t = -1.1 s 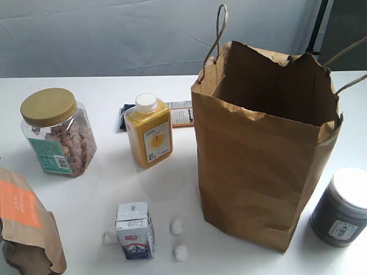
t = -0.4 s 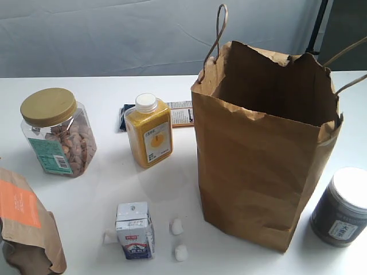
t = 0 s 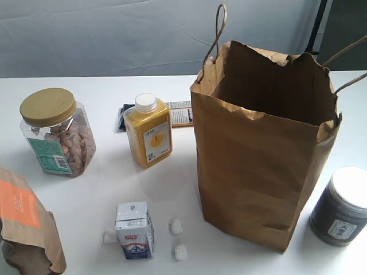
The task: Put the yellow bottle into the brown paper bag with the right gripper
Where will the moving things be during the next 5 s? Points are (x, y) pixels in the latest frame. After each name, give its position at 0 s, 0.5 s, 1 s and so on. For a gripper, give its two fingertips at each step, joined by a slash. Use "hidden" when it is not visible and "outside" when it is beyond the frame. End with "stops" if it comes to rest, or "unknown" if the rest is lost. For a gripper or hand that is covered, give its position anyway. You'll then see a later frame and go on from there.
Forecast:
yellow bottle with white cap: (149, 132) (149, 132) (149, 132) (149, 132) (149, 132) (149, 132) (147, 130) (119, 100) (117, 69) (204, 60) (301, 43)
robot's right gripper: outside (196, 88)/(196, 88) (90, 92)/(98, 88) (93, 93)/(146, 85) (99, 65)/(143, 91) (119, 91)/(158, 115) (140, 112)/(164, 128) (110, 67)/(143, 74) (49, 30)/(103, 25) (191, 32)/(249, 22) (281, 19)/(332, 13)

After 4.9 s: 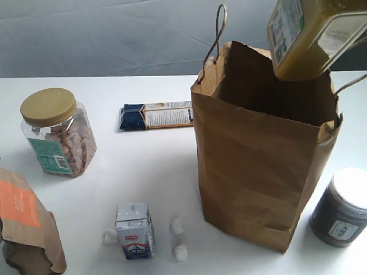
yellow bottle with white cap: (313, 29) (271, 83) (259, 104) (254, 132) (253, 137) stops
robot's right gripper: outside (244, 65)/(283, 61) (230, 81)/(276, 76) (239, 44)/(304, 44) (366, 99)/outside outside outside outside stops

